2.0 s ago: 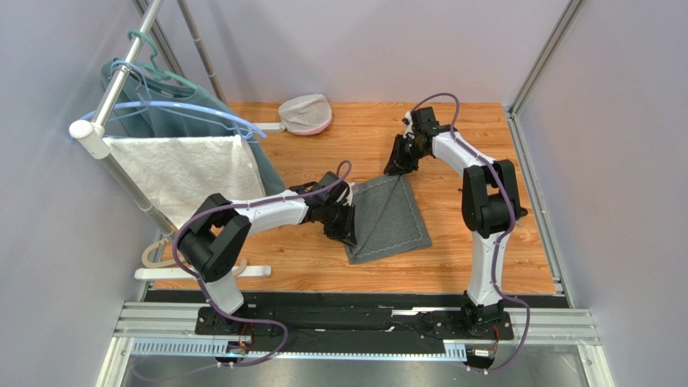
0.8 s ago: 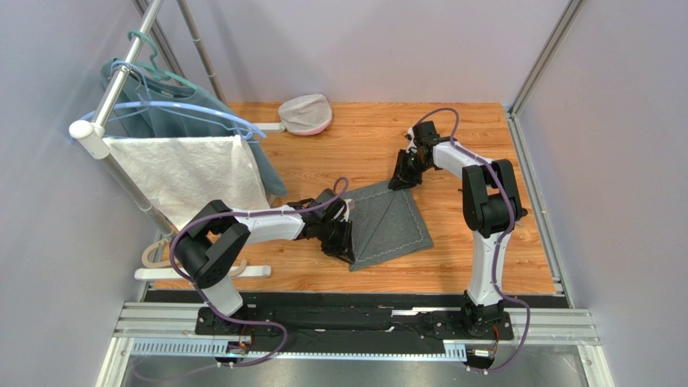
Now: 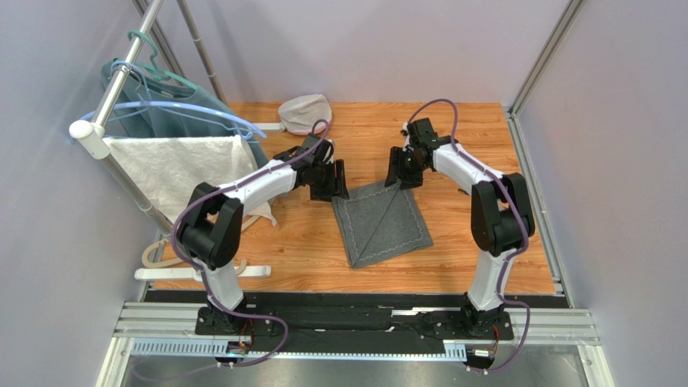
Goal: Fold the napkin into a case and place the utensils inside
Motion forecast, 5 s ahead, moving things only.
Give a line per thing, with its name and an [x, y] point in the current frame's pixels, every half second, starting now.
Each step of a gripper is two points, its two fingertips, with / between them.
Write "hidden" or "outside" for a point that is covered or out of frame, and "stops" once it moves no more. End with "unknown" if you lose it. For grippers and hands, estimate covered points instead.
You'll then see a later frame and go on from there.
grey cloth napkin: [383, 223] [383, 222] [382, 220] [382, 219] [382, 219] [382, 218] [382, 218] [378, 222] [350, 226] [316, 223] [321, 224]
robot's left gripper: [332, 200]/[348, 198] [327, 201]/[343, 199] [331, 200]/[337, 199] [334, 199]/[338, 198] [334, 199]/[338, 198] [334, 199]/[339, 199] [335, 199]/[338, 199] [335, 199]/[335, 199] [326, 185]/[326, 185] [294, 159]/[294, 159] [349, 177]/[349, 177]
robot's right gripper: [386, 186]/[400, 188] [364, 217]/[384, 214] [342, 251]/[357, 241] [346, 255]/[353, 248] [348, 259]/[353, 253] [352, 262]/[359, 252] [354, 258]/[356, 256] [352, 257]/[353, 256] [335, 254]/[336, 253] [284, 230]/[285, 230] [352, 245]/[353, 245]

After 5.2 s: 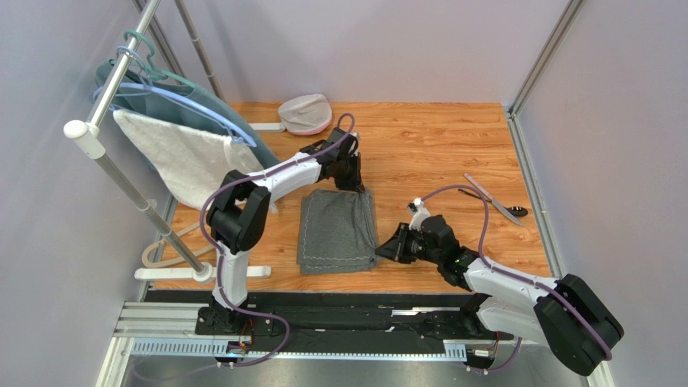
grey cloth napkin: [338, 231] [359, 231] [364, 233] [364, 233] [364, 233] [364, 233] [365, 234] [368, 237] stops
robot's left gripper: [362, 189]/[362, 189] [386, 187]/[390, 187] [380, 165]/[392, 167] [388, 214]/[394, 216] [393, 233]/[405, 238] [397, 257]/[409, 262] [398, 264]/[401, 265] [406, 266]/[406, 266] [410, 264]/[415, 267] [387, 189]/[396, 191] [400, 199]/[408, 202]
robot's right gripper: [375, 252]/[375, 252] [395, 256]/[397, 256] [407, 227]/[427, 235] [414, 198]/[415, 199] [404, 193]/[410, 196] [408, 202]/[411, 203] [408, 206]/[409, 207] [407, 205]/[408, 206] [407, 205]/[407, 206] [415, 203]/[416, 204] [416, 205]/[416, 205]

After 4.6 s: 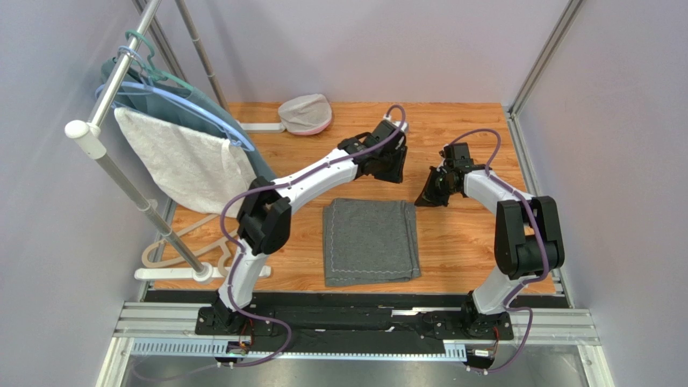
robot's left gripper: [395, 180]/[403, 181] [401, 198]/[409, 201] [399, 202]/[404, 204] [402, 202]/[402, 202] [409, 191]/[409, 191] [402, 193]/[409, 195] [405, 192]/[415, 195] [405, 196]/[413, 199] [406, 198]/[412, 200] [409, 198]/[409, 198] [389, 188]/[402, 192]
robot's right gripper: [417, 204]/[417, 204] [415, 206]/[415, 206] [414, 205]/[414, 205] [410, 204]/[410, 204] [410, 204]/[410, 204] [420, 203]/[420, 203] [416, 226]/[422, 229] [406, 257]/[414, 260] [410, 262]/[419, 266] [423, 269]/[423, 269] [417, 257]/[432, 264]

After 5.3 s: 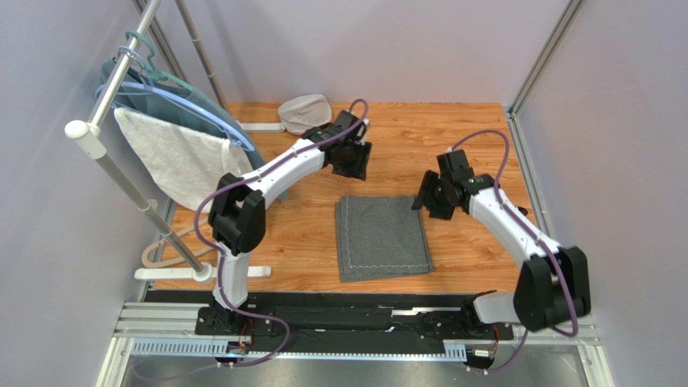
robot's left gripper: [352, 177]/[365, 179] [337, 188]/[347, 188] [341, 197]/[348, 196] [343, 199]/[343, 199] [339, 195]/[339, 195] [322, 193]/[336, 193] [340, 196]/[355, 195] [333, 202]/[343, 201] [321, 198]/[336, 196] [310, 196]/[325, 191] [307, 206]/[325, 200]
robot's right gripper: [414, 208]/[429, 215] [414, 192]/[421, 195] [411, 196]/[419, 199] [414, 199]/[415, 200] [413, 195]/[413, 195] [411, 196]/[426, 198] [411, 220]/[419, 221] [413, 215]/[422, 214] [349, 229]/[370, 220] [336, 244]/[356, 236] [349, 236]/[349, 236]

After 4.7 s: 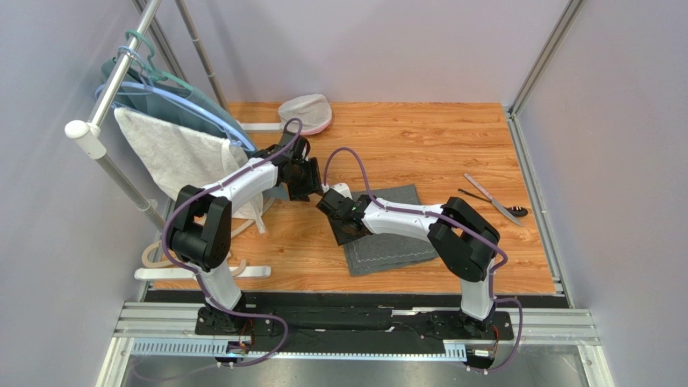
robot's left gripper: [310, 199]/[324, 195] [313, 206]/[333, 198] [328, 209]/[347, 200] [333, 209]/[348, 201] [331, 198]/[331, 198] [349, 198]/[349, 198] [356, 199]/[356, 199] [362, 203]/[362, 203] [365, 190]/[365, 190] [369, 190]/[369, 190] [373, 186]/[373, 186]
robot's right gripper: [344, 241]/[353, 237] [351, 239]/[351, 239] [350, 234]/[350, 234] [346, 231]/[346, 231] [336, 232]/[336, 232] [356, 238]/[356, 238] [370, 237]/[370, 237] [377, 240]/[377, 240] [388, 250]/[396, 252] [385, 243]/[392, 244] [382, 238]/[383, 239]

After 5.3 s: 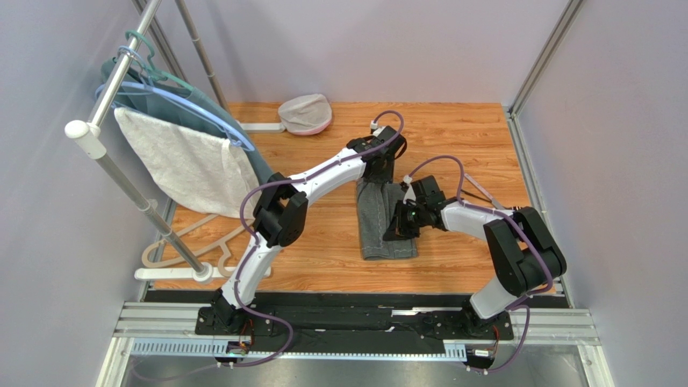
robot's left gripper: [376, 181]/[387, 181] [364, 204]/[370, 204] [369, 237]/[369, 237] [376, 246]/[376, 246] [384, 249]/[384, 249] [370, 225]/[376, 226] [366, 174]/[372, 175] [362, 177]/[368, 179] [367, 180]/[371, 181] [372, 181]/[372, 181] [379, 186]/[379, 186]
robot's right gripper: [385, 238]/[385, 238] [390, 230]/[391, 230] [378, 198]/[380, 198] [381, 189]/[381, 189] [385, 185]/[387, 186] [390, 227]/[393, 228] [376, 199]/[379, 200] [374, 199]/[377, 201] [375, 194]/[377, 196] [375, 190]/[376, 191] [376, 189]/[376, 189]

